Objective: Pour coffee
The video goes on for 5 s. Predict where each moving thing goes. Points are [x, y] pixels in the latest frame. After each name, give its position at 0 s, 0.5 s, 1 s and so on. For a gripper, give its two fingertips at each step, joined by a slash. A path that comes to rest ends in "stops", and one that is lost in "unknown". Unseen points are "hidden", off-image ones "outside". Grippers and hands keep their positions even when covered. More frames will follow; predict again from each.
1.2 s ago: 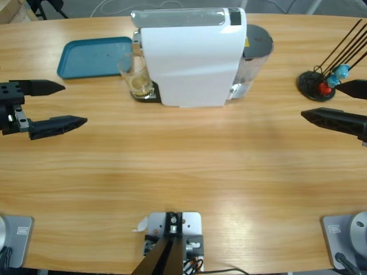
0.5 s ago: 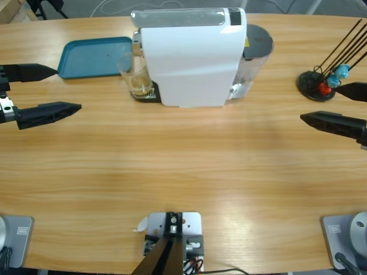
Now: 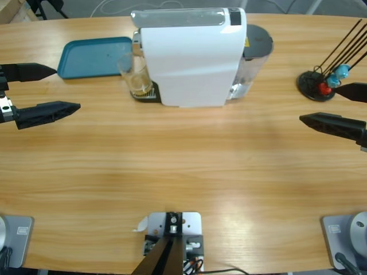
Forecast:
left gripper: [57, 71]/[81, 105] [55, 64]/[80, 98] [56, 66]/[80, 99] [53, 65]/[78, 98] [46, 59]/[71, 97] [45, 65]/[70, 102] [57, 65]/[80, 101] [77, 60]/[96, 94] [98, 55]/[115, 85] [111, 50]/[127, 81] [118, 49]/[133, 78]
right gripper: [333, 90]/[299, 117] [332, 91]/[299, 118] [332, 92]/[298, 120] [331, 93]/[298, 121] [332, 92]/[299, 120] [331, 92]/[298, 120] [329, 94]/[296, 122] [327, 95]/[293, 124] [323, 97]/[290, 126] [319, 99]/[287, 128] [314, 102]/[282, 131]

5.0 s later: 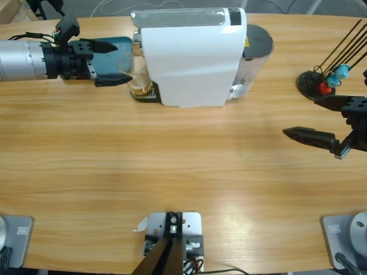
clear glass cup: [135, 74] [135, 74] [135, 74] [135, 74] [135, 74] [133, 74] [106, 62] [76, 32] [88, 40] [94, 44] [96, 44]
left gripper: [118, 49]/[133, 78] [124, 49]/[139, 77] [128, 50]/[143, 76] [131, 51]/[145, 76] [133, 52]/[147, 76] [132, 53]/[145, 75] [100, 42]/[116, 59] [71, 8]/[85, 21] [87, 22]/[98, 30] [79, 26]/[97, 35] [64, 25]/[89, 37]
right gripper: [314, 102]/[282, 131] [312, 103]/[281, 132] [311, 105]/[281, 133] [309, 106]/[279, 135] [307, 108]/[278, 136] [306, 109]/[277, 137] [306, 109]/[277, 137] [307, 108]/[278, 137] [307, 108]/[278, 137] [312, 105]/[281, 134] [317, 101]/[286, 130]

